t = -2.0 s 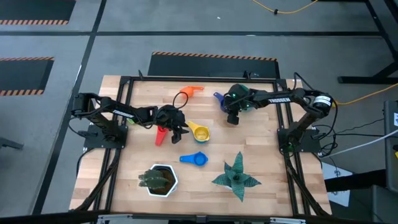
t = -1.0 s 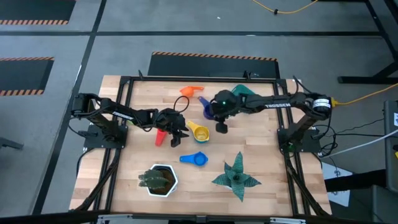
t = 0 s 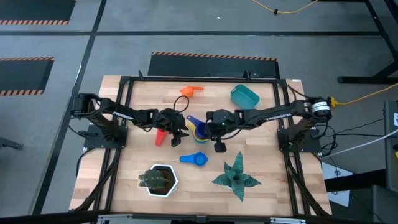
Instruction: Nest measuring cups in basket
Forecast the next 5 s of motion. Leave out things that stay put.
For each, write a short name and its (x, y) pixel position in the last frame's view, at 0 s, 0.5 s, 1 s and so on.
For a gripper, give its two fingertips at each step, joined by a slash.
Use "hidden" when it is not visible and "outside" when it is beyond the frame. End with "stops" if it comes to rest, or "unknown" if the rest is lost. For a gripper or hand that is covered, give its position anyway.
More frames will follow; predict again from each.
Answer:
robot's left gripper: (189, 130)/(189, 135) (189, 130)/(189, 135) (189, 130)/(189, 135) (189, 130)/(189, 135) (189, 132)/(189, 137) (192, 136)/(191, 141) (205, 114)/(203, 119) (195, 77)/(195, 82) (187, 76)/(188, 79) (186, 79)/(189, 81) (187, 82)/(189, 85)
robot's right gripper: (202, 139)/(202, 138) (202, 140)/(202, 139) (202, 139)/(202, 137) (203, 140)/(202, 135) (205, 138)/(204, 133) (219, 126)/(218, 121) (219, 119)/(219, 114) stops

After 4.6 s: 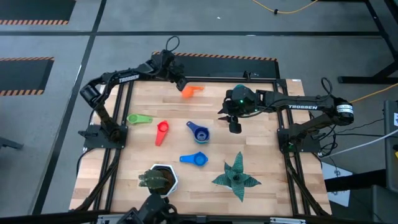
orange measuring cup: (190, 91) (190, 91) (190, 91) (190, 91) (190, 90) (197, 87) (201, 85) stops
robot's left gripper: (186, 79)/(189, 82) (186, 82)/(189, 85) (183, 85)/(186, 88) (184, 85)/(186, 89) (185, 85)/(187, 89) (184, 87)/(187, 91) (188, 91)/(190, 95) (190, 90)/(192, 94) stops
robot's right gripper: (219, 119)/(219, 114) (219, 119)/(219, 114) (219, 119)/(219, 114) (219, 119)/(219, 114) (219, 119)/(219, 114) (219, 119)/(219, 114) (218, 118)/(218, 113) (216, 92)/(217, 87) (208, 83)/(210, 79) (197, 75)/(199, 71) (198, 75)/(199, 72)

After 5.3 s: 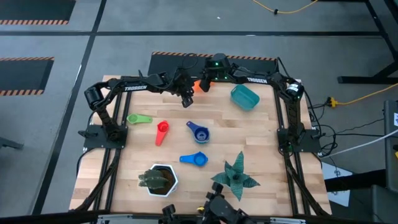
robot's right gripper: (198, 77)/(200, 73) (199, 81)/(201, 77) (199, 84)/(201, 80) (199, 91)/(201, 88) (199, 92)/(200, 88) (200, 86)/(201, 83) (210, 88)/(211, 84) (212, 88)/(213, 85) (211, 88)/(212, 85) (210, 89)/(211, 86) (208, 93)/(210, 90)

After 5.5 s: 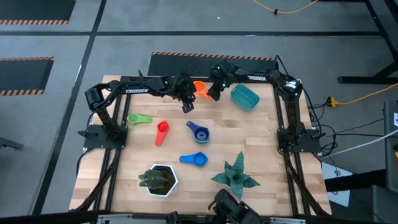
orange measuring cup: (201, 89) (201, 89) (201, 89) (201, 89) (201, 88) (200, 87) (202, 88) (205, 92) (209, 103) (212, 113) (211, 126)
robot's left gripper: (193, 96)/(194, 101) (193, 96)/(194, 101) (193, 96)/(194, 101) (193, 96)/(194, 101) (193, 96)/(194, 101) (193, 96)/(194, 101) (194, 99)/(195, 103) (193, 109)/(193, 114) (187, 119)/(188, 124) (183, 120)/(183, 125) (173, 104)/(175, 110)
robot's right gripper: (208, 94)/(209, 92) (207, 98)/(208, 95) (205, 98)/(206, 96) (205, 98)/(206, 96) (205, 97)/(206, 97) (207, 96)/(207, 95) (211, 93)/(211, 92) (215, 98)/(215, 97) (220, 106)/(220, 106) (224, 115)/(224, 115) (221, 125)/(221, 125)

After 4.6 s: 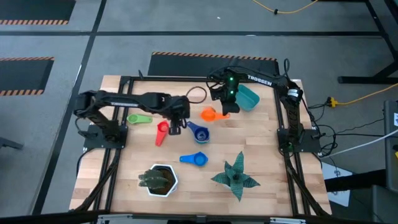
orange measuring cup: (212, 114) (210, 128) (208, 136) stops
robot's left gripper: (182, 117)/(182, 122) (173, 104)/(174, 110) (173, 105)/(174, 111) (175, 105)/(176, 111) (175, 105)/(176, 111) (176, 105)/(177, 111) (175, 105)/(177, 111) (175, 105)/(177, 111) (175, 105)/(177, 111) (177, 105)/(178, 111) (184, 117)/(185, 122)
robot's right gripper: (224, 116)/(224, 116) (220, 127)/(220, 127) (224, 137)/(224, 137) (220, 134)/(220, 134) (218, 134)/(218, 134) (219, 135)/(219, 135) (219, 135)/(219, 135) (219, 135)/(219, 134) (219, 133)/(218, 132) (217, 126)/(215, 124) (220, 147)/(217, 145)

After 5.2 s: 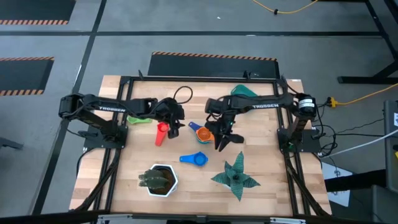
orange measuring cup: (207, 134) (207, 134) (207, 134) (207, 133) (209, 129) (210, 129) (210, 129) (207, 128) (204, 126) stops
robot's left gripper: (185, 120)/(185, 125) (184, 121)/(184, 127) (184, 122)/(185, 128) (186, 127)/(186, 132) (187, 129)/(187, 134) (188, 117)/(189, 122) (193, 117)/(194, 122) stops
robot's right gripper: (220, 151)/(217, 149) (222, 152)/(219, 150) (221, 149)/(219, 146) (220, 145)/(219, 142) (219, 139)/(219, 136) (220, 138)/(219, 136) (220, 139)/(219, 136) (222, 134)/(221, 131) (212, 130)/(211, 126) (213, 129)/(212, 125) (217, 117)/(217, 114)

